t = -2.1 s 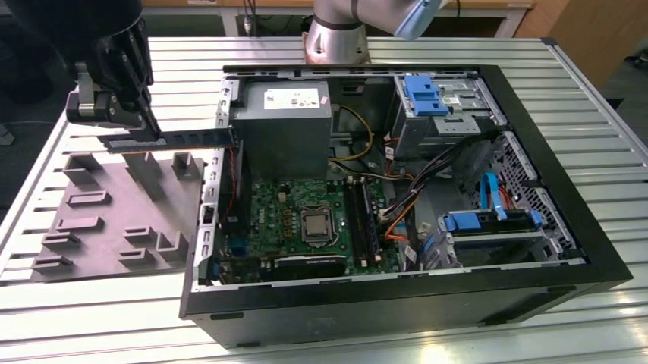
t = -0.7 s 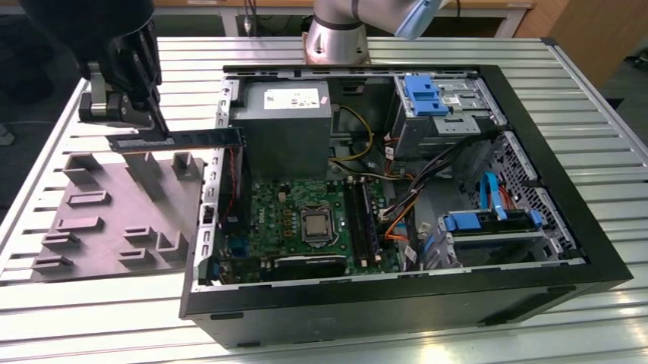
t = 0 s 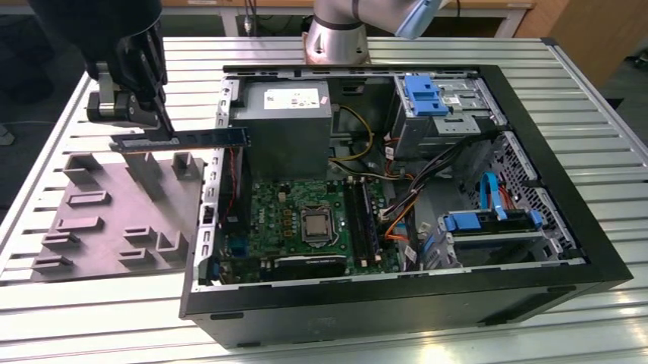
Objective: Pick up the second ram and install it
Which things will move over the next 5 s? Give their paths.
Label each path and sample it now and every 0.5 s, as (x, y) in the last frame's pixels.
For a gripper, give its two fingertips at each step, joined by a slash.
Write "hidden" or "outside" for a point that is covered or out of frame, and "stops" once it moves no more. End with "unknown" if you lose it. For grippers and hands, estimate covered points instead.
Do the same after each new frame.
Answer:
blue RAM stick: (181, 140) (184, 140) (187, 140) (190, 140) (195, 140) (198, 139) (201, 139) (205, 139) (209, 139) (212, 139) (216, 139)
gripper: (162, 142)/(162, 144) (165, 142)/(165, 143) (169, 142)/(169, 143) (172, 142)/(172, 143) (176, 142)/(175, 143) (179, 141)/(179, 143) (183, 141)/(183, 143) (186, 141)/(186, 143) (190, 141)/(189, 142) (193, 141)/(193, 142) (197, 141)/(197, 142)

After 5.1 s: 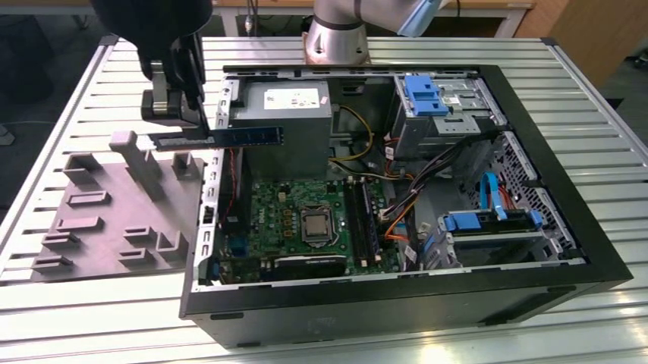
blue RAM stick: (217, 139) (220, 139) (224, 139) (228, 139) (232, 139) (235, 138) (239, 138) (243, 138) (245, 138) (249, 138) (253, 138)
gripper: (198, 141)/(198, 142) (202, 141)/(202, 142) (206, 140)/(206, 142) (210, 140)/(210, 142) (214, 140)/(214, 141) (218, 140)/(217, 141) (221, 140)/(221, 141) (224, 140)/(224, 141) (227, 140)/(227, 141) (231, 139)/(231, 141) (236, 139)/(236, 141)

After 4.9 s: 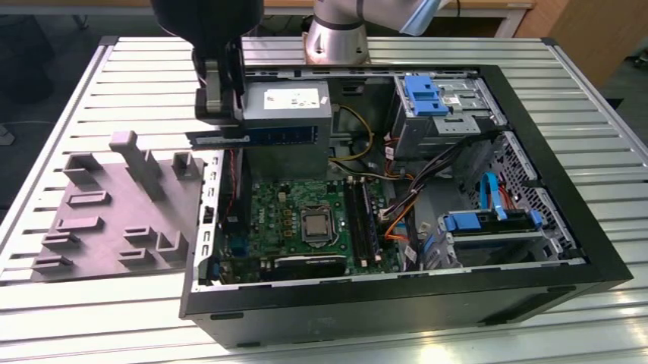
blue RAM stick: (252, 138) (256, 138) (260, 138) (264, 138) (268, 137) (271, 136) (276, 136) (282, 136) (289, 136) (295, 136) (300, 136)
gripper: (235, 139)/(235, 141) (239, 139)/(239, 140) (243, 139)/(243, 140) (247, 139)/(247, 140) (252, 139)/(252, 140) (256, 138)/(256, 140) (260, 138)/(260, 140) (266, 138)/(266, 139) (272, 138)/(272, 139) (278, 137)/(278, 139) (283, 137)/(283, 139)

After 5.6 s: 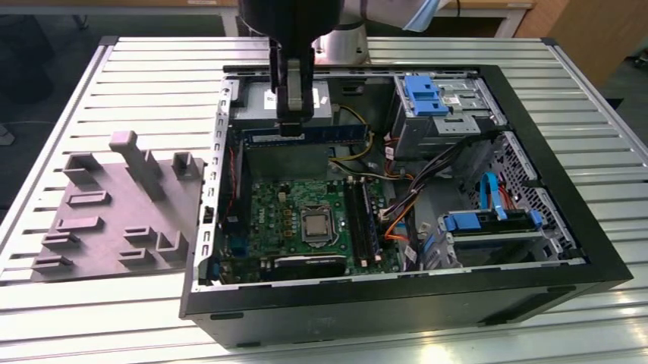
blue RAM stick: (306, 135) (310, 135) (315, 135) (319, 136) (322, 136) (323, 139) (324, 142) (325, 145) (325, 147) stops
gripper: (290, 137)/(290, 138) (295, 137)/(295, 138) (300, 137)/(300, 138) (304, 136)/(304, 138) (307, 137)/(307, 138) (308, 140)/(308, 141) (309, 143)/(309, 144) (310, 146)/(310, 147) (310, 149)/(311, 150) stops

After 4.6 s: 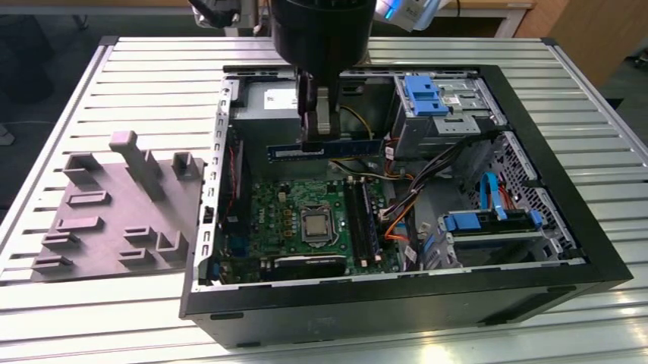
blue RAM stick: (326, 151) (326, 153) (327, 155) (327, 157) (327, 158) (327, 159) (327, 161) stops
gripper: (311, 152)/(311, 153) (311, 154)/(311, 155) (311, 156)/(312, 157) (312, 158)/(312, 159) (312, 159)/(312, 160) (312, 161)/(312, 162) stops

